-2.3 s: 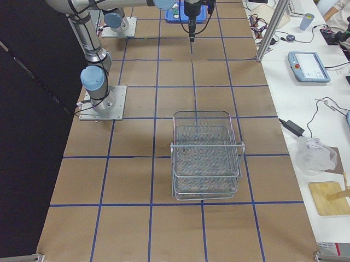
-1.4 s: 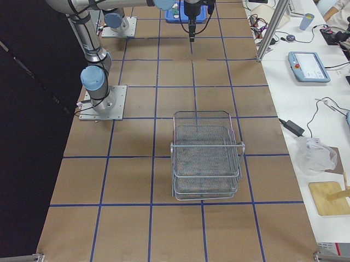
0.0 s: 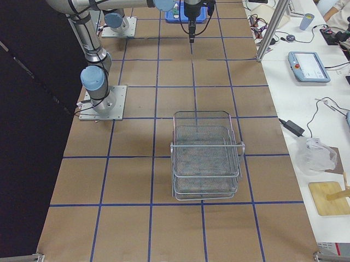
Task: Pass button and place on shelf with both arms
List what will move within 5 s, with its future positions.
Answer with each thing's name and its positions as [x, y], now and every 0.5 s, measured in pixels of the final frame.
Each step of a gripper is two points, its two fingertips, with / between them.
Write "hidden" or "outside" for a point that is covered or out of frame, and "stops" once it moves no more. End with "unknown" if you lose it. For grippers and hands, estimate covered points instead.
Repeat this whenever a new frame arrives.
robot's left gripper: outside outside outside outside outside outside outside outside [192, 3]/[202, 3] [190, 8]/[200, 8] [189, 10]/[199, 10]
robot's right gripper: [192, 31]/[192, 42] [192, 31]/[192, 42] [192, 31]/[192, 42] [193, 31]/[192, 43] [193, 31]/[192, 43] [193, 32]/[192, 43] [192, 32]/[192, 43] [191, 29]/[193, 41] [185, 24]/[193, 35] [182, 24]/[196, 30] [182, 23]/[198, 26]

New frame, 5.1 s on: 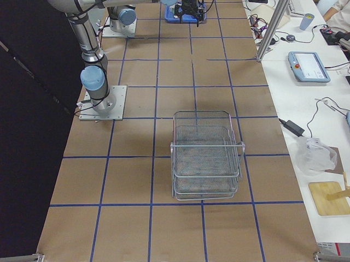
robot's left gripper: [189, 10]/[199, 10] [190, 12]/[197, 12] [191, 12]/[195, 12] [193, 5]/[198, 5] [197, 5]/[202, 5] [197, 9]/[203, 9] [191, 12]/[197, 13] [185, 11]/[191, 12] stops
robot's right gripper: [182, 23]/[197, 26] [181, 22]/[197, 25] [181, 23]/[197, 23] [182, 19]/[198, 20] [183, 22]/[199, 22] [183, 21]/[199, 21] [183, 20]/[198, 21] [181, 20]/[197, 21] [180, 18]/[195, 20] stops

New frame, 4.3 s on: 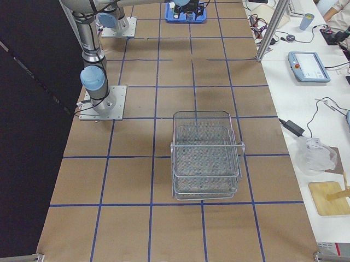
red-capped push button with blue base: [190, 16] [190, 15] [190, 15] [190, 15] [190, 14] [191, 25] [193, 44] [196, 79] [198, 116] [200, 122] [201, 125]
robot's left gripper: [185, 13]/[191, 14] [184, 12]/[191, 12] [184, 11]/[191, 12] [184, 9]/[191, 10] [182, 5]/[197, 5] [185, 0]/[198, 0] outside outside outside outside outside
robot's right gripper: [179, 17]/[195, 19] [180, 17]/[195, 19] [185, 18]/[192, 19] [186, 18]/[193, 18] [186, 18]/[193, 19] [188, 25]/[195, 25] [189, 46]/[197, 46] [187, 90]/[196, 90] [193, 121]/[201, 122] [195, 127]/[203, 129] [196, 127]/[204, 129]

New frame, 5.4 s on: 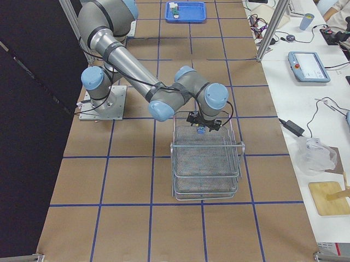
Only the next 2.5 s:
robot's right gripper: [193, 125]/[208, 130] [192, 98]/[208, 106] [194, 48]/[206, 58] [186, 29]/[193, 40] [184, 32]/[187, 43] [189, 35]/[188, 46]

